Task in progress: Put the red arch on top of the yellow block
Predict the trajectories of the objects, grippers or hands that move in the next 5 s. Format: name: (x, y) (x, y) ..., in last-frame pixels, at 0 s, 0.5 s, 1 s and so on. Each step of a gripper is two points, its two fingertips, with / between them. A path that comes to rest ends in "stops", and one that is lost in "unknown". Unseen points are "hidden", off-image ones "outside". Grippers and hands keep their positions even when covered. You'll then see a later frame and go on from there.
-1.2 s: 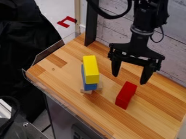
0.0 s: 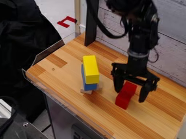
red arch block: (126, 95) (127, 96) (130, 97) (127, 93) (123, 75) (111, 65) (101, 57) (95, 57) (93, 57) (92, 57) (93, 59)
black robot gripper: (118, 92)/(141, 102) (117, 95)/(138, 105) (122, 97)/(137, 104) (119, 93)/(135, 99) (113, 76)/(132, 80) (101, 67)/(120, 69) (91, 60)/(111, 61) (86, 60)/(105, 60) (84, 61)/(103, 60) (83, 61)/(102, 60) (84, 63)/(103, 62)

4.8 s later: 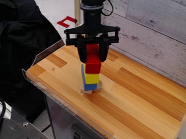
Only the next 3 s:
black robot gripper: (84, 63)/(103, 62) (84, 63)/(103, 62) (80, 65)/(108, 63) (78, 61)/(106, 58) (78, 49)/(109, 46) (107, 54)/(140, 57) (126, 66)/(158, 74)

